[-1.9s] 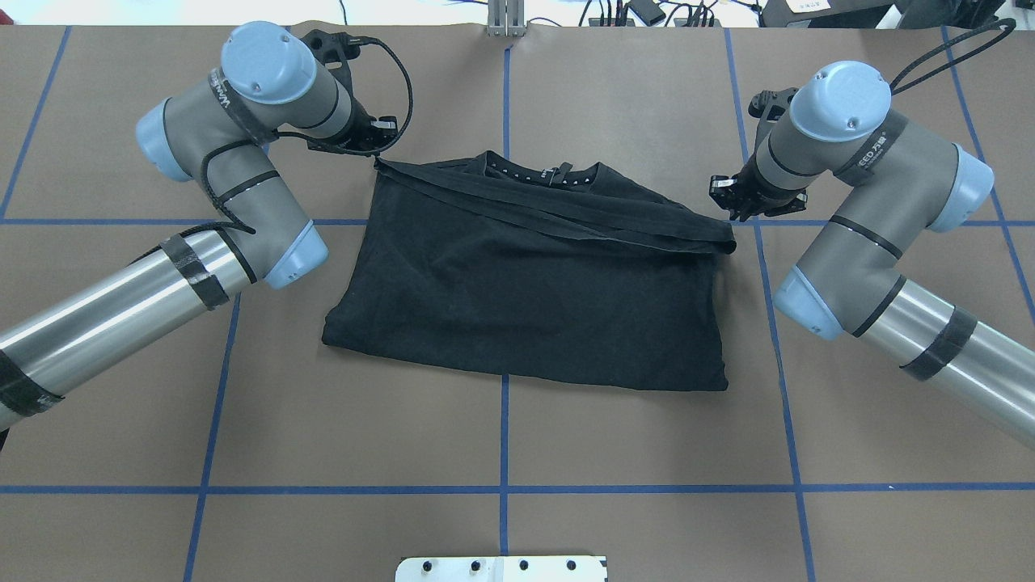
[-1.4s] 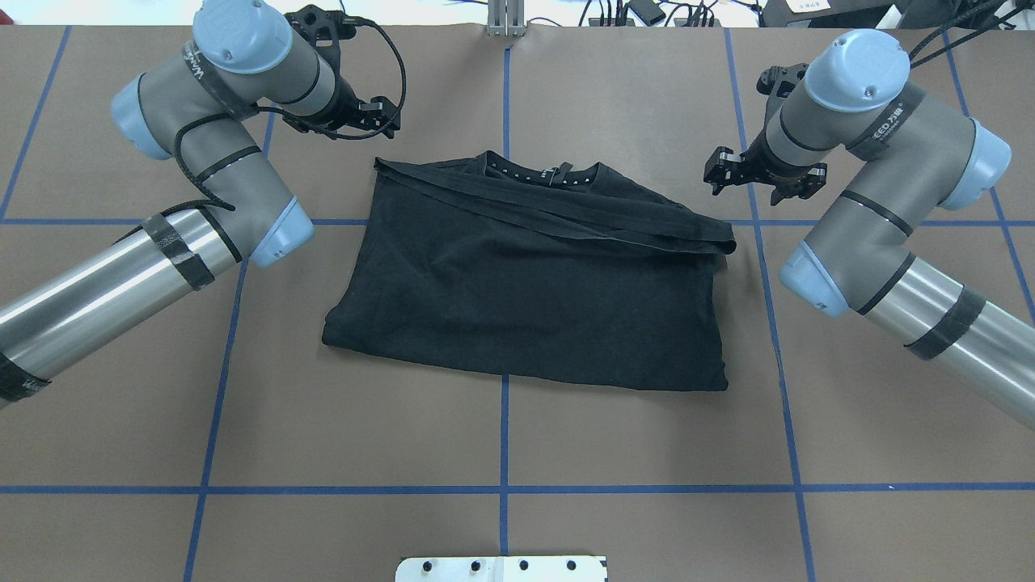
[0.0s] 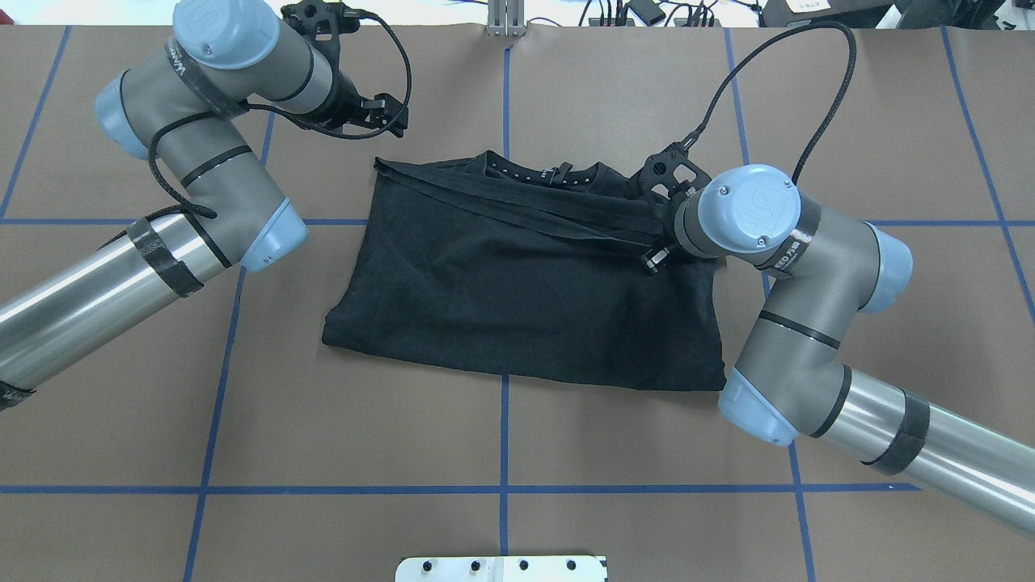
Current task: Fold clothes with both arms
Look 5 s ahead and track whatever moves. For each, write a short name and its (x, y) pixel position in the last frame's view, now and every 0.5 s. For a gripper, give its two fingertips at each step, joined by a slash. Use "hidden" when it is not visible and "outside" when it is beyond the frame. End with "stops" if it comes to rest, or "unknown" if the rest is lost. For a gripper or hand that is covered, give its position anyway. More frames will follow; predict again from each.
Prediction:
robot's right gripper: (651, 256)/(690, 223) (662, 271)/(691, 241) (666, 267)/(679, 253) (672, 258)/(683, 245) (668, 264)/(684, 245) (669, 267)/(681, 252) (681, 245)/(681, 245) (690, 223)/(690, 223) (679, 228)/(680, 227) (661, 258)/(690, 227) (652, 283)/(683, 246)

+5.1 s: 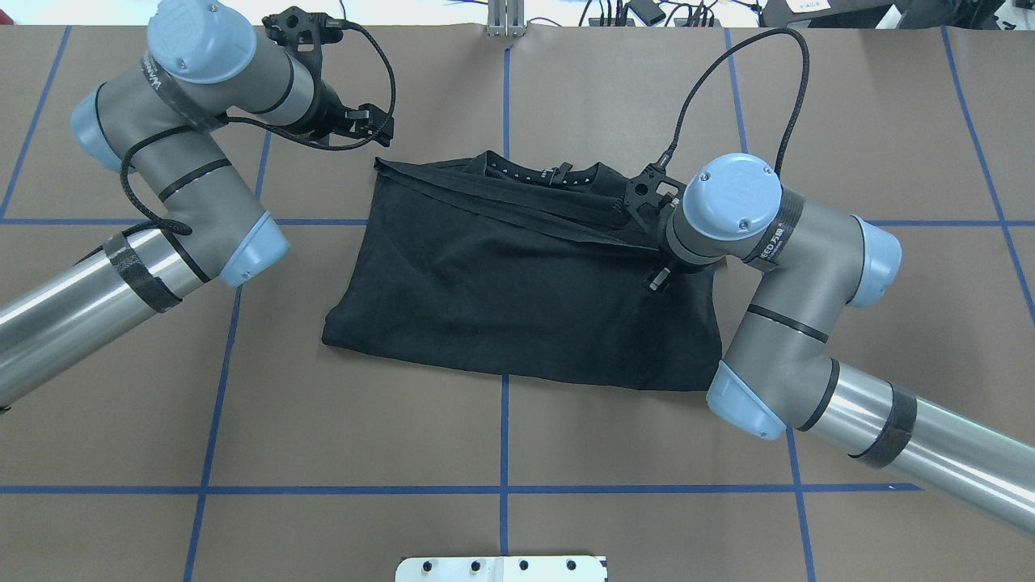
robot's left gripper: (331, 140)/(387, 141) (331, 140)/(387, 141) (331, 140)/(387, 141) (332, 140)/(387, 141) (332, 138)/(388, 139) (333, 138)/(389, 139) (333, 138)/(389, 139) (330, 153)/(385, 154) (341, 242)/(395, 245) (326, 315)/(380, 323) (318, 327)/(370, 339)
robot's right gripper: (656, 281)/(683, 247) (671, 265)/(685, 245) (675, 260)/(684, 247) (680, 252)/(680, 252) (696, 233)/(696, 233) (694, 209)/(694, 209) (695, 191)/(700, 186) (704, 170)/(739, 142) (721, 169)/(767, 140) (744, 184)/(792, 155) (746, 185)/(794, 156)

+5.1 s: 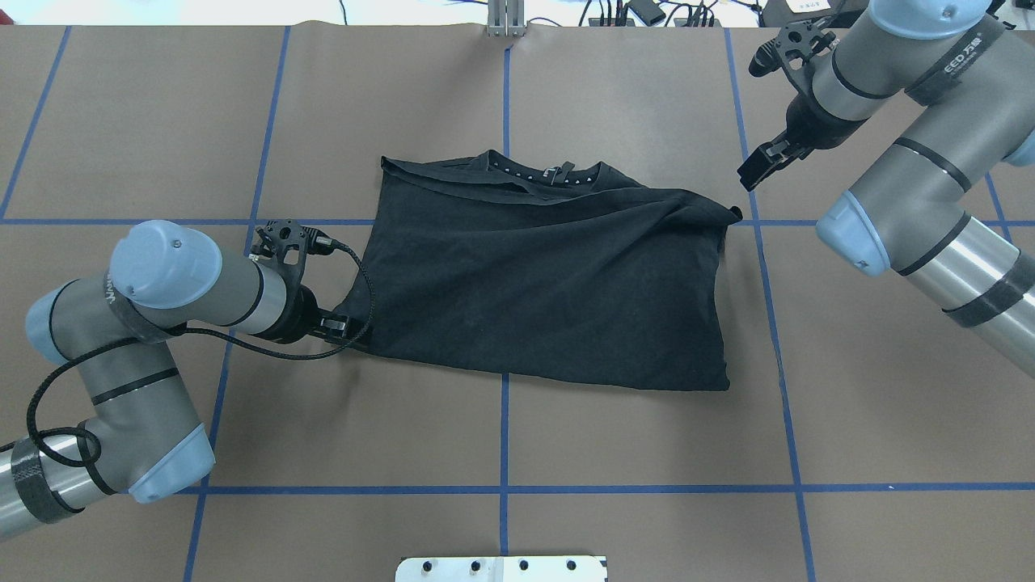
black t-shirt: (537, 272) (537, 272) (537, 271) (534, 268) (510, 242) (491, 219) (483, 207) stops
robot's left gripper: (318, 328)/(369, 340) (330, 332)/(360, 339) (333, 330)/(354, 335) (330, 307)/(331, 308) (302, 216)/(303, 216) (328, 101)/(329, 102) (343, 61)/(346, 63) (310, 26)/(356, 41) (297, 110)/(349, 116) (339, 262)/(392, 253) (386, 352)/(437, 327)

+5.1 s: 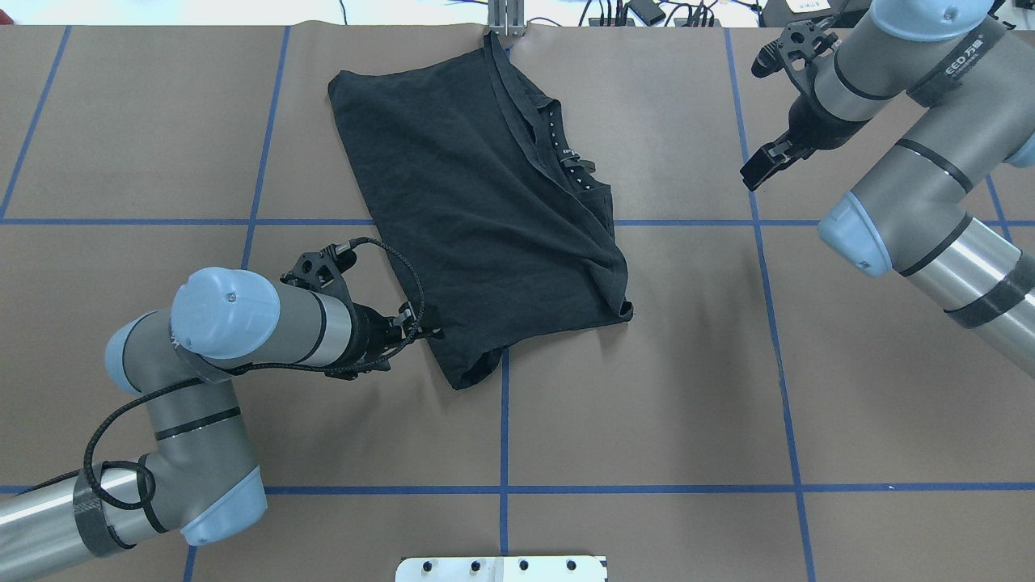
black t-shirt: (480, 202) (480, 202) (480, 202) (480, 202) (480, 202) (480, 202) (480, 202) (480, 202) (474, 215) (461, 240) (448, 264)
robot's left gripper: (392, 362)/(441, 333) (417, 389)/(463, 355) (432, 389)/(467, 364) (442, 383)/(461, 369) (433, 383)/(471, 358) (430, 382)/(478, 351) (441, 373)/(488, 343) (459, 354)/(473, 345) (454, 364)/(455, 363) (403, 396)/(404, 396) (359, 409)/(360, 409)
robot's right gripper: (749, 186)/(797, 156) (748, 185)/(796, 156) (748, 186)/(796, 156) (748, 185)/(796, 156) (747, 186)/(796, 156) (748, 187)/(796, 157) (748, 187)/(796, 158) (748, 187)/(795, 157) (747, 187)/(795, 157) (719, 202)/(772, 180) (623, 288)/(685, 287)

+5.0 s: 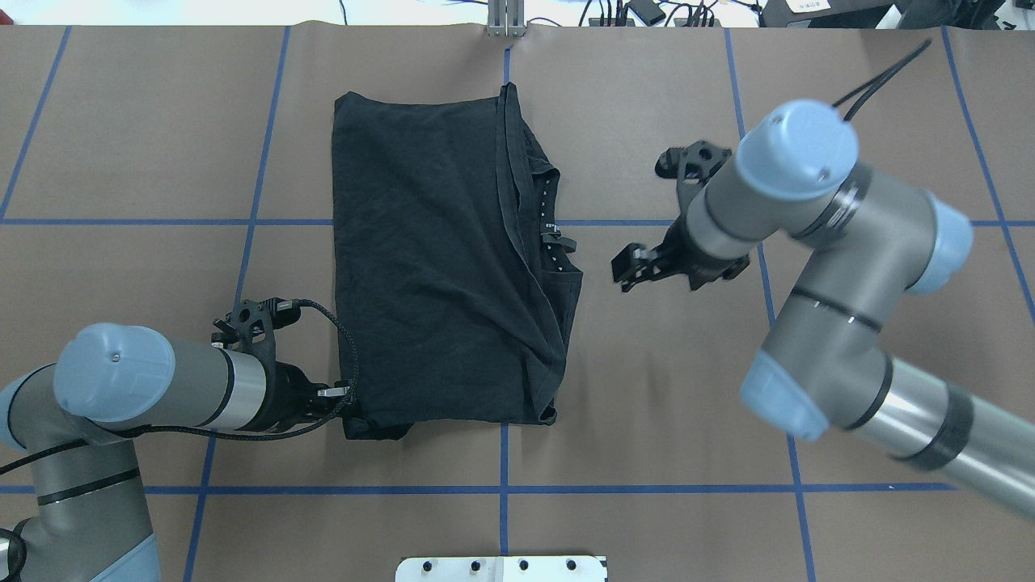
black t-shirt: (448, 264) (448, 264) (448, 264) (448, 264) (448, 264) (448, 264) (448, 264) (449, 265) (461, 287) (472, 310) (483, 337)
robot's left gripper: (360, 409)/(361, 409) (360, 410)/(361, 409) (362, 410)/(362, 409) (363, 410)/(364, 410) (363, 410)/(364, 410) (364, 410)/(364, 410) (364, 410)/(364, 410) (363, 410)/(364, 410) (363, 410)/(364, 410) (363, 415)/(364, 414) (346, 455)/(347, 455)
robot's right gripper: (626, 286)/(688, 283) (539, 336)/(600, 354) (505, 321)/(561, 344) (510, 330)/(563, 351) (522, 333)/(568, 348) (531, 337)/(572, 350) (538, 340)/(568, 349) (541, 342)/(563, 348) (550, 343)/(552, 344) (561, 355)/(563, 356) (601, 417)/(604, 418)

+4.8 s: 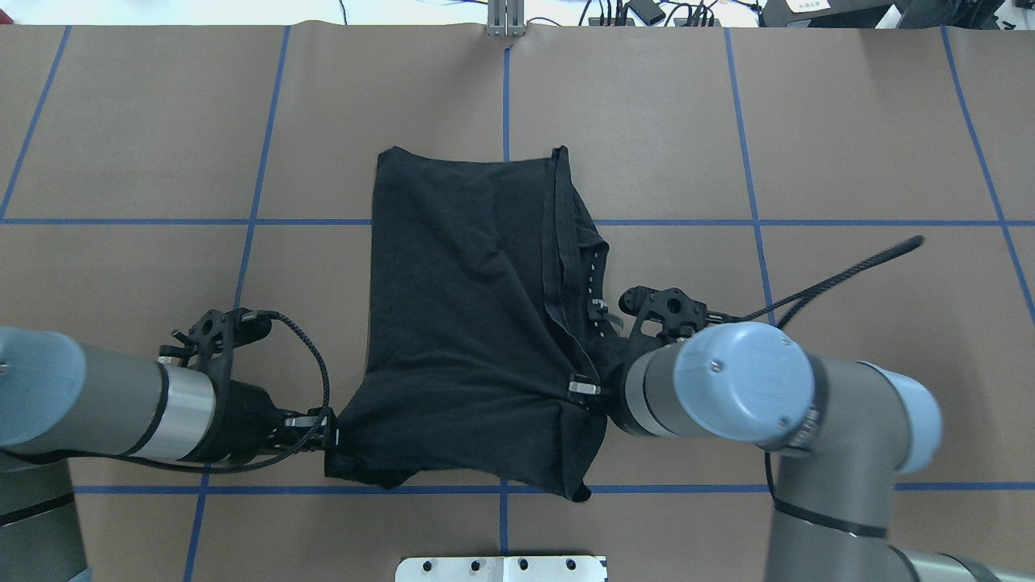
black t-shirt: (480, 325) (488, 348) (496, 304) (501, 281) (500, 274) (500, 267) stops
robot's left gripper: (350, 440)/(351, 440) (370, 453)/(371, 453) (410, 361)/(411, 361) (431, 267)/(431, 267) (414, 209)/(415, 208) (406, 182)/(407, 182) (399, 176)/(401, 176) (365, 150)/(407, 142) (345, 150)/(401, 142) (333, 155)/(388, 150) (303, 144)/(357, 145)
robot's right gripper: (594, 400)/(596, 401) (598, 403)/(601, 404) (583, 313)/(586, 314) (582, 278)/(585, 279) (586, 253)/(589, 253) (589, 231)/(591, 231) (587, 214)/(592, 215) (550, 185)/(592, 199) (501, 267)/(561, 278) (474, 300)/(506, 304) (479, 276)/(479, 276)

